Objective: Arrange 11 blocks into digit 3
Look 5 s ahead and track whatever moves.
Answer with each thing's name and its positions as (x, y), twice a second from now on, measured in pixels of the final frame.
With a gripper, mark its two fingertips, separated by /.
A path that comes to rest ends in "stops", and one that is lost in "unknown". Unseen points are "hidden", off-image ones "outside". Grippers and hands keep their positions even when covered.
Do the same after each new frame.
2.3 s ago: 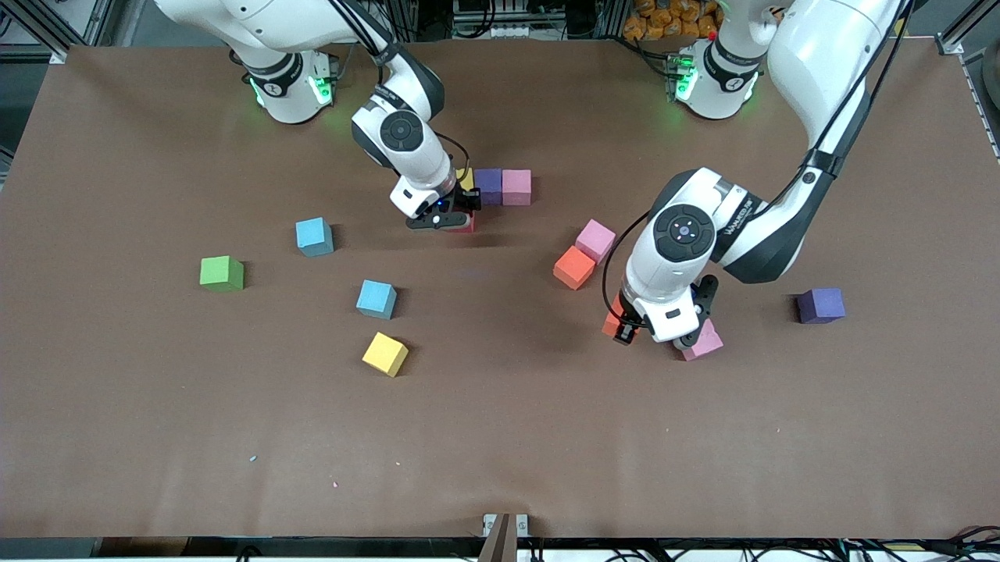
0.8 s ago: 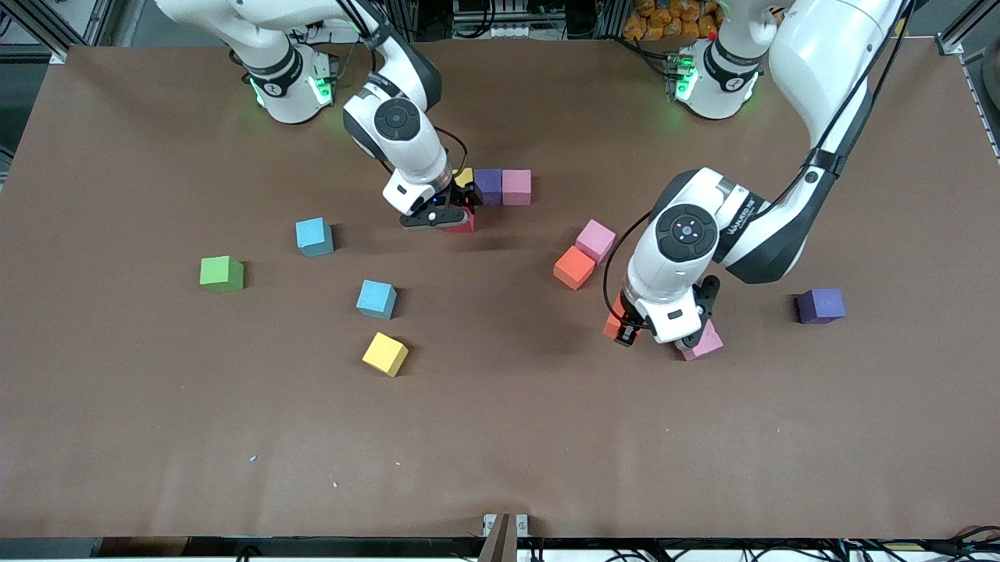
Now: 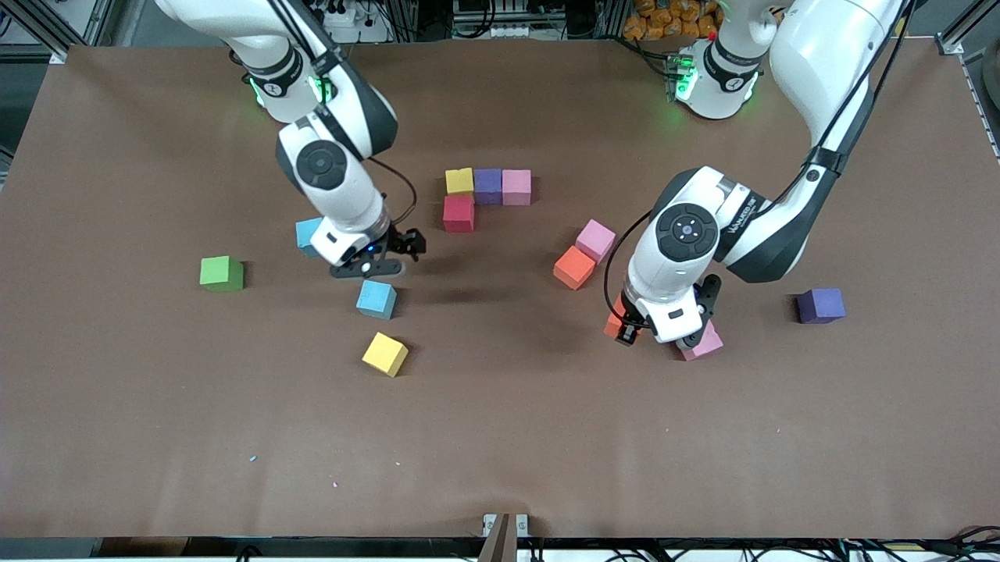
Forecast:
light blue block: (375, 298) (375, 298) (375, 298) (375, 298) (375, 298) (375, 300) (383, 298) (412, 278) (440, 258) (458, 244) (459, 242)
orange block: (623, 320) (623, 320) (623, 320) (623, 320) (623, 320) (623, 320) (622, 319) (617, 314) (611, 309) (603, 303) (590, 295)
robot's left gripper: (625, 336)/(636, 309) (625, 336)/(635, 309) (624, 335)/(635, 309) (624, 335)/(634, 309) (624, 335)/(634, 309) (624, 335)/(635, 309) (622, 334)/(633, 307) (618, 329)/(629, 302) (617, 326)/(627, 298) (603, 317)/(611, 289) (593, 310)/(599, 281)
robot's right gripper: (374, 260)/(415, 257) (354, 285)/(393, 289) (350, 303)/(388, 309) (349, 304)/(386, 310) (356, 307)/(384, 311) (361, 309)/(380, 312) (362, 309)/(382, 312) (388, 289)/(408, 291) (431, 259)/(452, 260) (441, 249)/(461, 250) (443, 250)/(463, 250)

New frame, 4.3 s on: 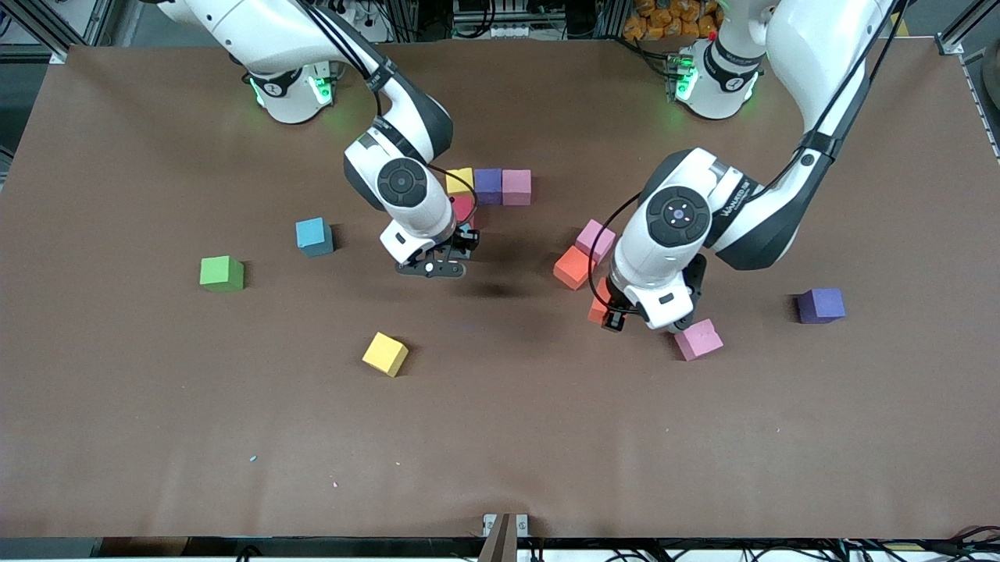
orange block: (608, 306) (595, 298) (581, 287) (568, 272) (561, 261) (557, 255) (555, 252) (553, 249) (547, 242) (539, 235) (529, 234)
robot's left gripper: (609, 320)/(617, 292) (596, 313)/(603, 284) (585, 303)/(588, 273) (569, 285)/(568, 255) (566, 274)/(565, 244) (562, 270)/(562, 241) (557, 267)/(558, 238) (557, 267)/(558, 238) (549, 258)/(549, 229) (540, 250)/(542, 222) (533, 250)/(533, 222)
robot's right gripper: (442, 249)/(462, 250) (442, 251)/(462, 251) (445, 249)/(465, 249) (443, 249)/(463, 248) (445, 248)/(465, 247) (445, 247)/(465, 246) (445, 247)/(465, 246) (438, 247)/(472, 245) (434, 248)/(473, 245) (432, 249)/(472, 246) (407, 252)/(449, 245)

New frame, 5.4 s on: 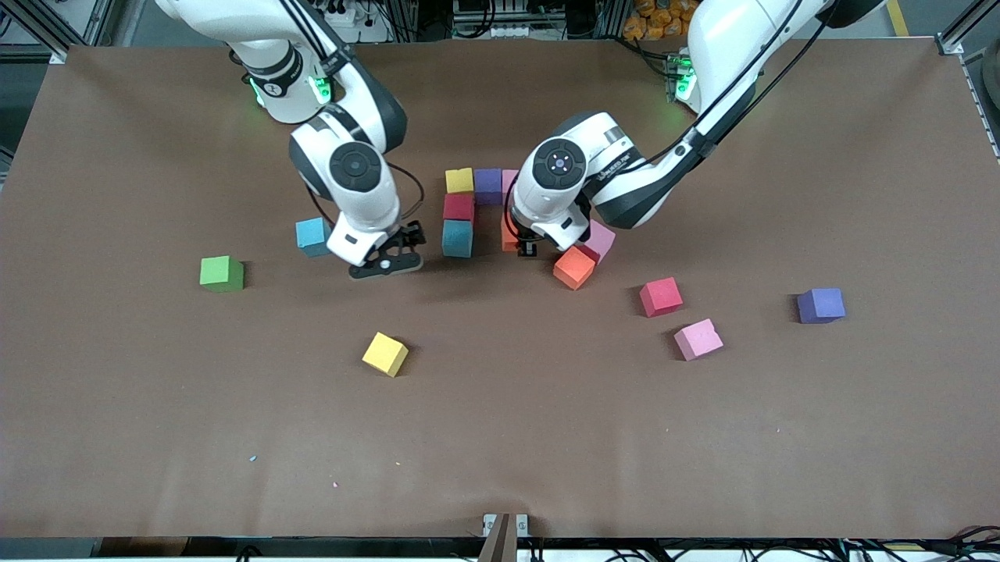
light blue block: (314, 236) (314, 236) (314, 236) (314, 236) (314, 236) (316, 237) (329, 243) (347, 252) (361, 263) (384, 266) (407, 269)
orange block: (517, 233) (508, 235) (501, 236) (496, 236) (492, 238) stops
robot's left gripper: (520, 246)/(519, 220) (511, 249)/(509, 223) (503, 249)/(502, 224) (499, 247)/(500, 224) (493, 250)/(494, 226) (490, 250)/(491, 227) (489, 251)/(490, 227) (488, 253)/(489, 229) (485, 252)/(486, 228) (487, 254)/(488, 229) (485, 260)/(486, 224)
robot's right gripper: (366, 258)/(409, 250) (305, 256)/(348, 246) (287, 238)/(327, 230) (291, 238)/(330, 228) (293, 239)/(331, 229) (302, 240)/(326, 234) (306, 243)/(328, 239) (332, 251)/(353, 248) (344, 260)/(366, 258) (371, 263)/(393, 263) (390, 270)/(412, 273)

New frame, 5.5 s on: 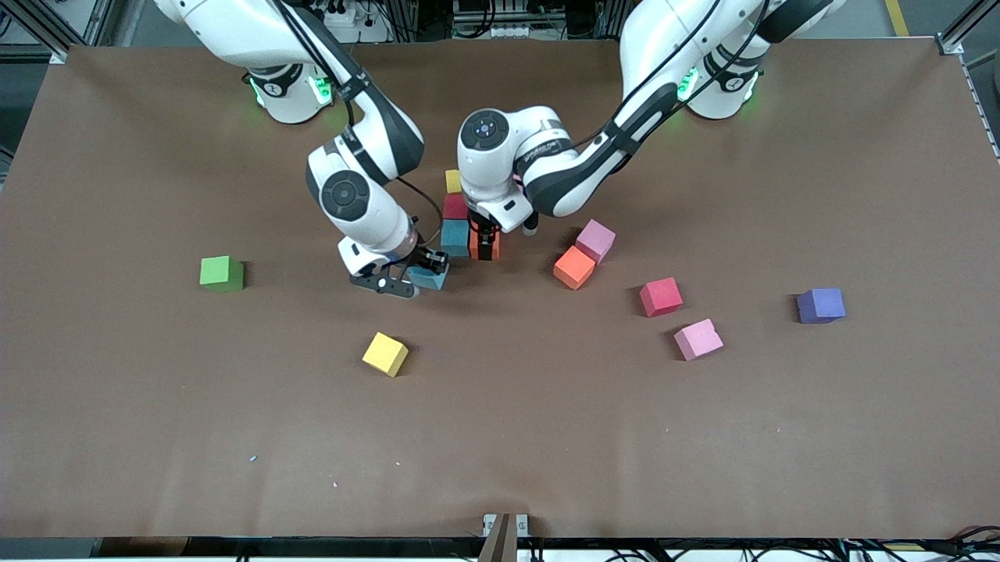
light blue block: (428, 272) (439, 275) (450, 276) (456, 271) stops
robot's left gripper: (487, 256)/(489, 219) (520, 269)/(523, 230) (557, 291)/(570, 252) (613, 313)/(640, 279) (650, 311)/(688, 287) (645, 306)/(684, 288) (647, 302)/(685, 285) (649, 304)/(687, 289) (646, 303)/(681, 289) (657, 305)/(679, 297) (657, 307)/(679, 296)
robot's right gripper: (416, 266)/(438, 271) (435, 269)/(457, 274) (438, 271)/(459, 276) (446, 267)/(468, 270) stops

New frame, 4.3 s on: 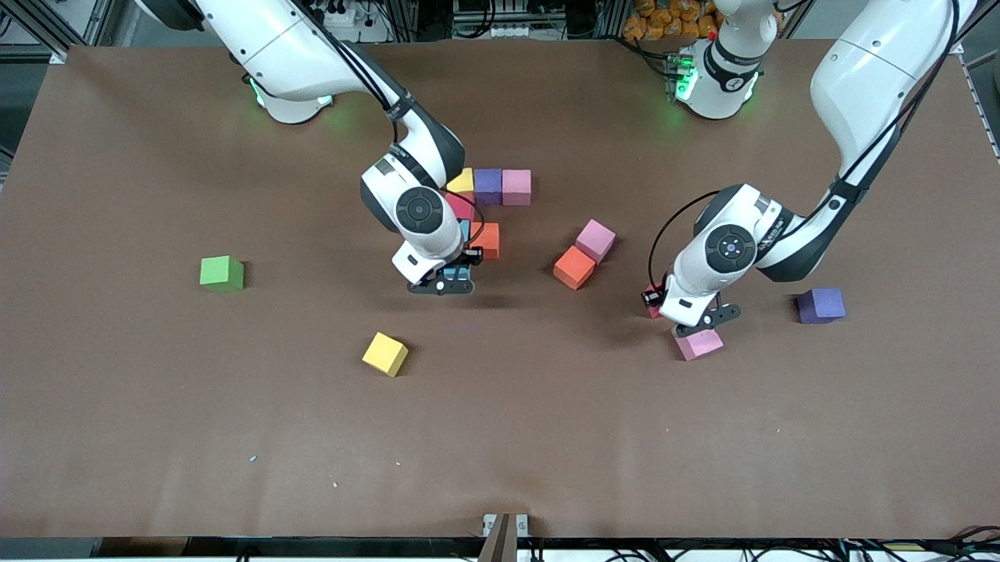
red block: (664, 300) (668, 305) (648, 292) (606, 269) (570, 246) (551, 234) (535, 232) (523, 231) stops
robot's left gripper: (654, 303)/(677, 294) (660, 308)/(682, 299) (637, 297)/(656, 281) (599, 277)/(613, 257) (566, 255)/(572, 232) (548, 245)/(549, 221) (530, 242)/(529, 219) (520, 241)/(518, 218) stops
robot's right gripper: (443, 265)/(465, 265) (444, 265)/(465, 265) (444, 263)/(466, 263) (444, 263)/(467, 263) (435, 261)/(474, 260) (428, 261)/(469, 260) (403, 277)/(447, 274) (373, 321)/(415, 303) (365, 358)/(400, 328) (361, 376)/(392, 343) (366, 380)/(395, 346)

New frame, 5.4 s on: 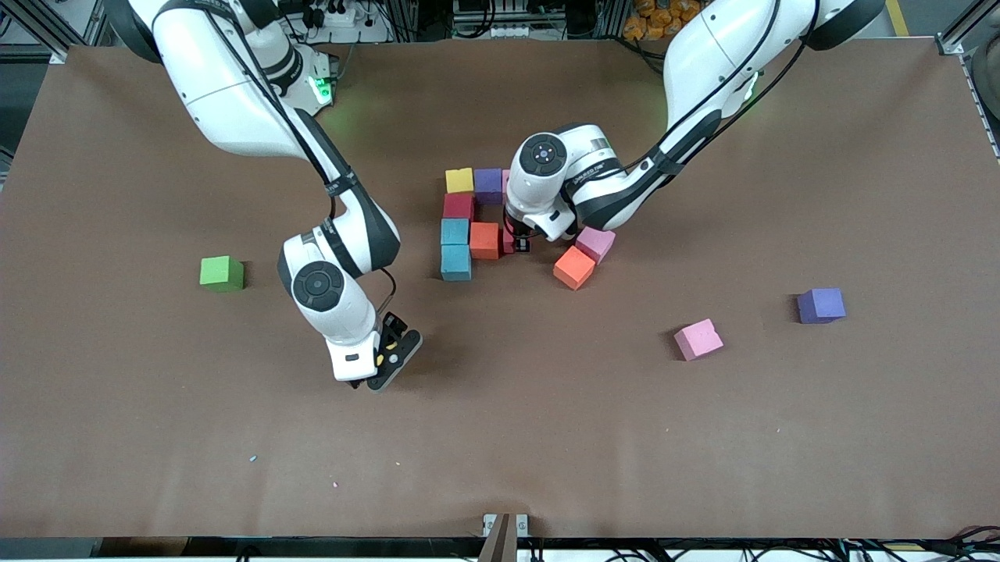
yellow block: (384, 354) (384, 354) (384, 354) (384, 354) (387, 351) (396, 345) (413, 336) (432, 322) (448, 309) (453, 300) (453, 296)
robot's left gripper: (517, 246)/(516, 225) (515, 249)/(514, 228) (513, 249)/(512, 228) (512, 249)/(511, 228) (512, 250)/(511, 229) (513, 251)/(512, 230) (512, 251)/(511, 230) (513, 256)/(511, 226) (511, 257)/(509, 220) (519, 257)/(519, 219) (538, 264)/(544, 225)
robot's right gripper: (367, 380)/(396, 346) (375, 375)/(402, 340) (375, 374)/(400, 338) (378, 369)/(400, 339) (381, 365)/(400, 344) (383, 357)/(405, 343) (396, 342)/(421, 335) (422, 321)/(448, 321) (434, 312)/(459, 313) (440, 304)/(465, 305) (439, 300)/(464, 300)

